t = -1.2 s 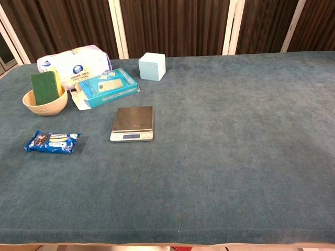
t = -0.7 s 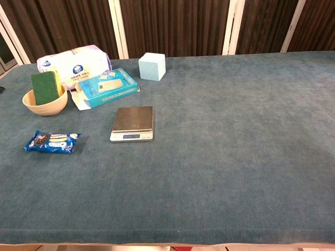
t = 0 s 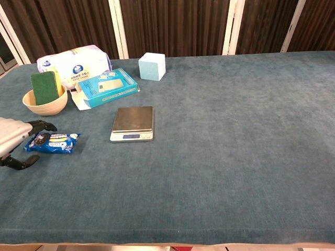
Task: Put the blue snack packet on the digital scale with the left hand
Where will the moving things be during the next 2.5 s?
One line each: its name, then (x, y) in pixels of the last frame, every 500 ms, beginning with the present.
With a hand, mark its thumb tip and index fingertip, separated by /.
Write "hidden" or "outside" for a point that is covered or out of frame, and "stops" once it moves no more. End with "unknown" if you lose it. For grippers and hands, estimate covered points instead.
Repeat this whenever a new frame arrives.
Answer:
blue snack packet: (52, 142) (64, 127) (109, 112) (126, 111) (133, 112) (133, 112)
robot hand: (38, 156)/(56, 130) (53, 139)/(62, 119) (97, 125)/(102, 107) (113, 121)/(120, 99) (120, 120)/(130, 92) (54, 118)/(70, 74)

